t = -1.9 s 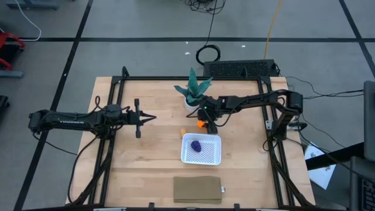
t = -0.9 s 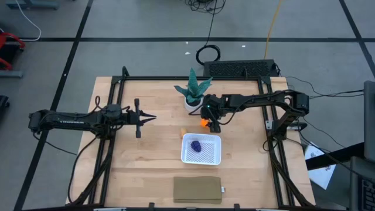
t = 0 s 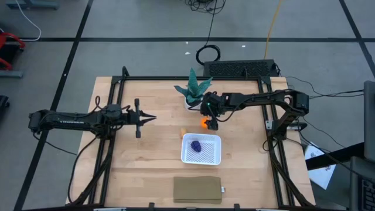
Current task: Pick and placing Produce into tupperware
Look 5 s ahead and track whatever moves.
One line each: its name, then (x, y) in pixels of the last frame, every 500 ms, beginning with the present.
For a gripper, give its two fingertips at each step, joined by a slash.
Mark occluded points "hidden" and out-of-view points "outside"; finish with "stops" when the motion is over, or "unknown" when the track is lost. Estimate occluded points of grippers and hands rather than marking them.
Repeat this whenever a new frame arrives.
robot's right gripper: (204, 123)/(205, 112) (206, 126)/(206, 116) (207, 127)/(204, 116) (207, 126)/(203, 116) (205, 127)/(202, 117) (205, 129)/(202, 119) (206, 129)/(203, 119) (206, 128)/(203, 120) (204, 125)/(203, 117) (206, 120)/(205, 112) (206, 128)/(204, 119)

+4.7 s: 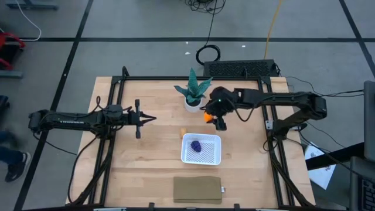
orange fruit: (208, 117) (207, 123) (207, 129) (207, 135) (209, 140) (210, 144) (210, 147) (209, 148) stops
robot's right gripper: (207, 122)/(205, 113) (205, 128)/(203, 119) (204, 131)/(202, 121) (206, 142)/(203, 133) (210, 146)/(208, 137) (209, 149)/(208, 140) (209, 150)/(207, 141) (205, 151)/(203, 142) (207, 154)/(204, 145) (205, 152)/(201, 143) (205, 151)/(201, 143)

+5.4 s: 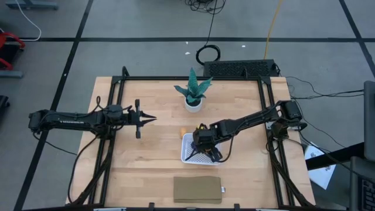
robot's right gripper: (205, 152)/(201, 144) (206, 154)/(203, 145) (206, 154)/(203, 146) (206, 154)/(203, 146) (207, 154)/(204, 145) (206, 154)/(203, 145) (206, 154)/(203, 145) (207, 154)/(204, 145) (207, 153)/(203, 143) (205, 150)/(202, 140) (205, 144)/(204, 142)

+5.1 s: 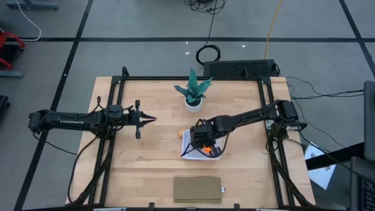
robot's right gripper: (204, 143)/(204, 142) (194, 136)/(194, 136) (204, 116)/(204, 116) (218, 111)/(218, 111) (221, 114)/(221, 114) (229, 111)/(229, 111) (232, 113)/(232, 113) (236, 113)/(236, 113) stops

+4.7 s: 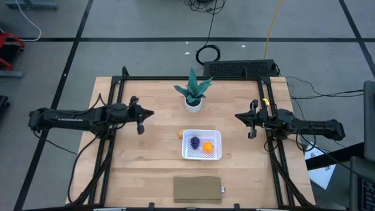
robot's left gripper: (154, 112)/(155, 114) (165, 119)/(165, 120) (167, 120)/(168, 124) (168, 118)/(170, 132) (174, 124)/(174, 138) (179, 126)/(180, 139) (181, 125)/(182, 138) stops

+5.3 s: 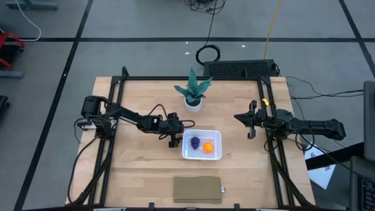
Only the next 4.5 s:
tan potato: (182, 134) (181, 133) (180, 132) (176, 128) (171, 123) (168, 121) (164, 122) (164, 123) (174, 127) (185, 130)
robot's left gripper: (184, 125)/(184, 138) (183, 128)/(184, 136) (183, 127)/(183, 134) (178, 123)/(178, 130) (173, 118)/(173, 125) (165, 117)/(165, 124) (160, 119)/(159, 126) (163, 120)/(162, 127) (174, 124)/(173, 132) (187, 127)/(185, 135)

